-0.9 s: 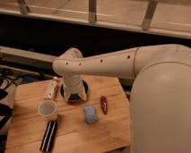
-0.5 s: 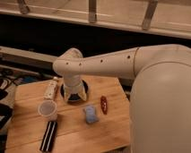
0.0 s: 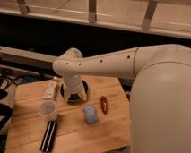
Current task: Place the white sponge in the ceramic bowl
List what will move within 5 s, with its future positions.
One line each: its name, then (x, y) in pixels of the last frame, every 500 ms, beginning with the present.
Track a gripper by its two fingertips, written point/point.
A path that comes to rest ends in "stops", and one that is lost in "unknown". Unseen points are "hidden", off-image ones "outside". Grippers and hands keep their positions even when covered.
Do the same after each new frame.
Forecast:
robot's right gripper: (67, 101)/(86, 99) (67, 101)/(86, 99) (67, 101)/(86, 99) (69, 101)/(87, 99) (71, 102)/(90, 101) (74, 104)/(92, 101) (76, 106)/(94, 104) (79, 110)/(96, 108) (79, 112)/(96, 111) (80, 114)/(96, 113) (80, 116)/(97, 115)

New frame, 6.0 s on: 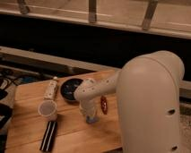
robot's right gripper: (87, 118)/(91, 118) (87, 112)/(90, 112) (82, 109)/(86, 108) (77, 107)/(92, 105) (80, 99)/(89, 98) (76, 101)/(95, 102) (77, 106)/(96, 107) (80, 107)/(99, 109) (85, 112)/(103, 115) (88, 112)/(100, 114) (87, 112)/(104, 114)

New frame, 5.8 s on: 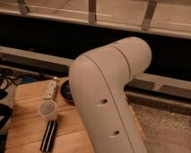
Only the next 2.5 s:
robot's right gripper: (86, 110)/(102, 113) (81, 107)/(100, 109) (85, 102)/(104, 106) (97, 104)/(115, 110) (94, 105)/(113, 111) (102, 107)/(121, 115)

